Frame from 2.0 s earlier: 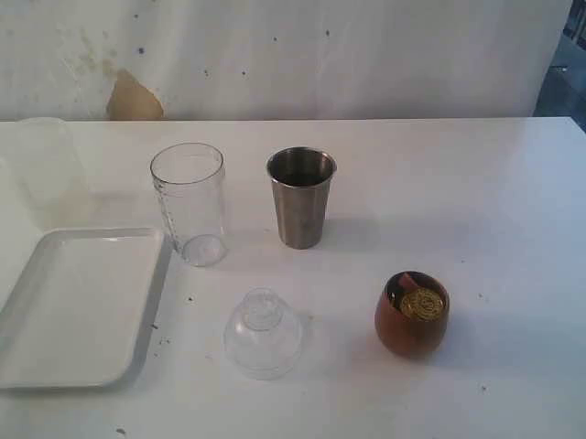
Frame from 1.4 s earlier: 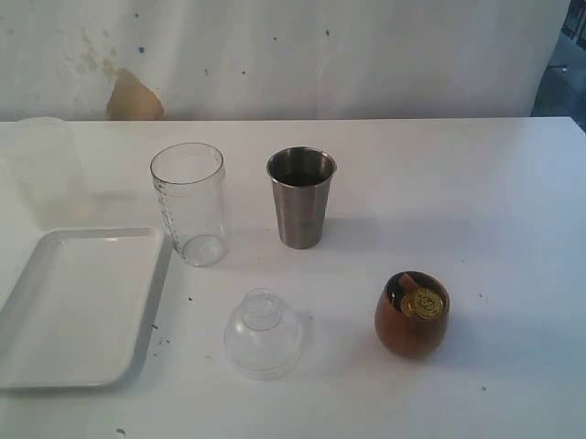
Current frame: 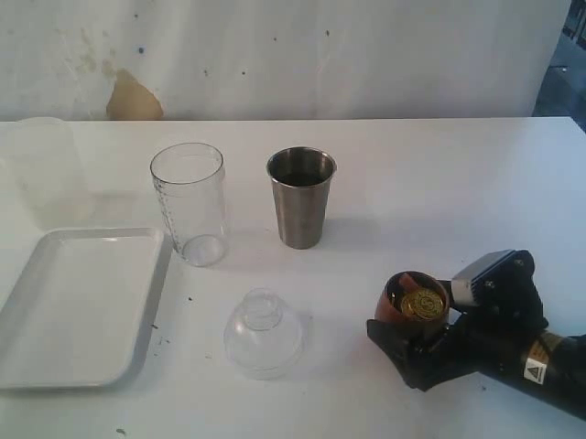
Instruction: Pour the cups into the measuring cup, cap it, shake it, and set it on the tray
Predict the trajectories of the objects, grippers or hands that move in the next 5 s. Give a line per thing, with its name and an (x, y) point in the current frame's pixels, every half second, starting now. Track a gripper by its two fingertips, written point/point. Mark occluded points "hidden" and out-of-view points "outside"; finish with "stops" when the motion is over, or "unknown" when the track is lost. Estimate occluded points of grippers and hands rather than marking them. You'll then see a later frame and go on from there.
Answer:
brown wooden cup: (412, 314) (408, 309) (406, 307) (404, 305) (403, 302) (400, 294) (386, 245) (327, 110) (279, 73) (249, 72) (224, 81)
gold coins and brown pieces: (418, 299) (413, 295) (411, 293) (410, 291) (408, 288) (404, 280) (384, 229) (324, 95) (276, 60) (244, 64) (217, 78)
robot's right gripper: (367, 326)/(425, 287) (355, 313)/(410, 276) (350, 310)/(402, 271) (352, 321)/(404, 276) (348, 328)/(399, 286) (353, 320)/(390, 290) (350, 269)/(389, 243) (283, 147)/(329, 116) (241, 97)/(287, 70) (217, 112)/(254, 75) (202, 121)/(221, 67)

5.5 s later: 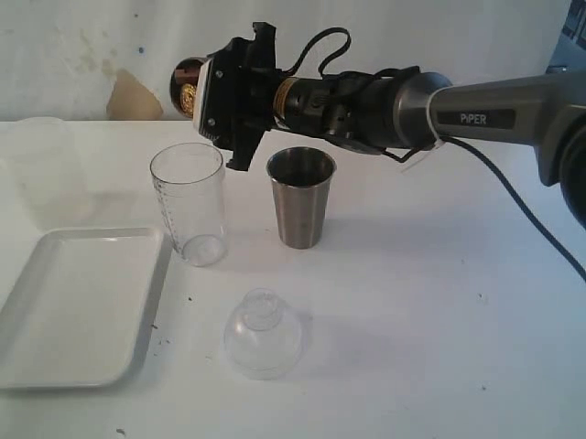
brown wooden cup: (200, 89) (199, 91) (199, 93) (199, 94) (198, 95) (196, 96) (185, 106) (185, 114) (184, 119) stops
gold coins and brown pieces: (190, 92) (190, 96) (190, 100) (189, 104) (188, 108) (188, 113) (182, 141) (190, 179) (195, 209) (200, 240) (200, 240)
robot's right gripper: (200, 120)/(210, 61) (202, 120)/(207, 60) (205, 120)/(205, 60) (206, 120)/(203, 60) (208, 119)/(200, 60) (207, 116)/(193, 59) (204, 120)/(179, 67) (203, 119)/(172, 72) (205, 117)/(170, 74) (198, 116)/(155, 83) (196, 111)/(152, 81)

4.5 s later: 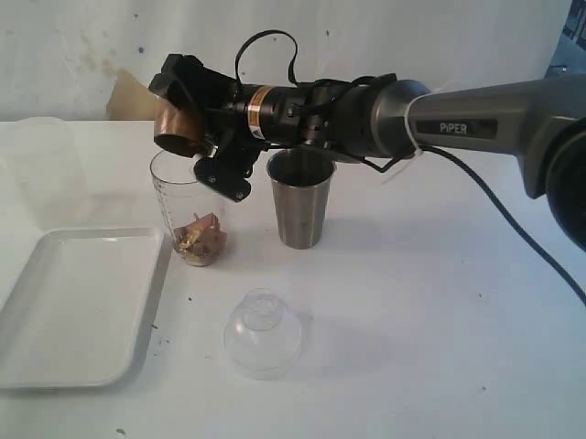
brown wooden cup: (184, 124) (185, 122) (177, 110) (164, 89) (140, 35) (198, 51) (310, 114) (423, 177) (390, 198) stops
robot's right gripper: (198, 116)/(155, 83) (196, 111)/(152, 81) (194, 102)/(146, 76) (172, 85)/(147, 25) (116, 54)/outside (239, 12)/outside (402, 115)/(444, 97) (384, 192)/(420, 176) (354, 213)/(387, 195) (352, 204)/(391, 183) (368, 93)/(413, 74)

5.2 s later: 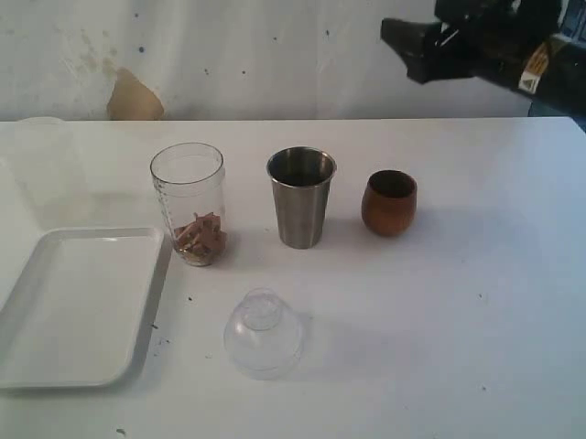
stainless steel cup: (301, 197) (301, 197) (301, 197) (301, 196) (298, 196) (295, 195) (293, 195) (291, 196) stops
robot's right gripper: (383, 26)/(433, 4) (320, 64)/(365, 40) (303, 132)/(344, 111) (285, 155)/(337, 116) (280, 221)/(323, 187) (280, 220)/(324, 186) (267, 203)/(311, 173) (250, 209)/(294, 175) (249, 206)/(294, 173) (249, 200)/(295, 168) (255, 196)/(291, 171)

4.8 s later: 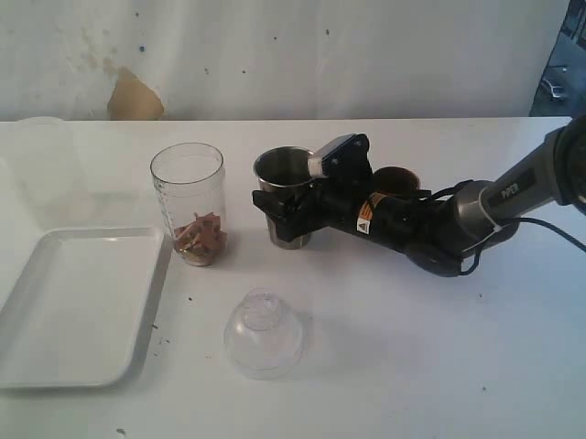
stainless steel cup: (288, 197) (287, 198) (287, 138) (249, 110) (241, 100) (236, 98) (231, 97) (230, 98) (228, 95) (223, 85) (222, 83)
robot's right gripper: (255, 196)/(290, 171) (253, 193)/(288, 167) (250, 137)/(289, 108) (211, 113)/(250, 77) (208, 119)/(241, 71) (200, 121)/(224, 63) (202, 122)/(220, 62) (209, 125)/(224, 64) (212, 125)/(223, 63) (212, 113)/(219, 50) (209, 109)/(209, 45)

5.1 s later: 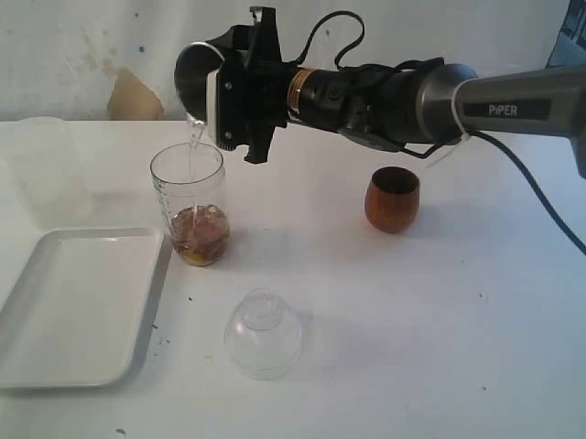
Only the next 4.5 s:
stainless steel cup: (223, 83) (223, 83) (223, 82) (243, 106) (267, 136) (286, 163) (286, 173) stops
robot's right gripper: (209, 109)/(209, 45) (209, 109)/(209, 45) (208, 109)/(211, 44) (199, 89)/(239, 49) (260, 81)/(302, 67) (254, 162)/(289, 146) (254, 168)/(288, 149) (249, 174)/(294, 147) (247, 159)/(293, 131) (243, 121)/(292, 89)

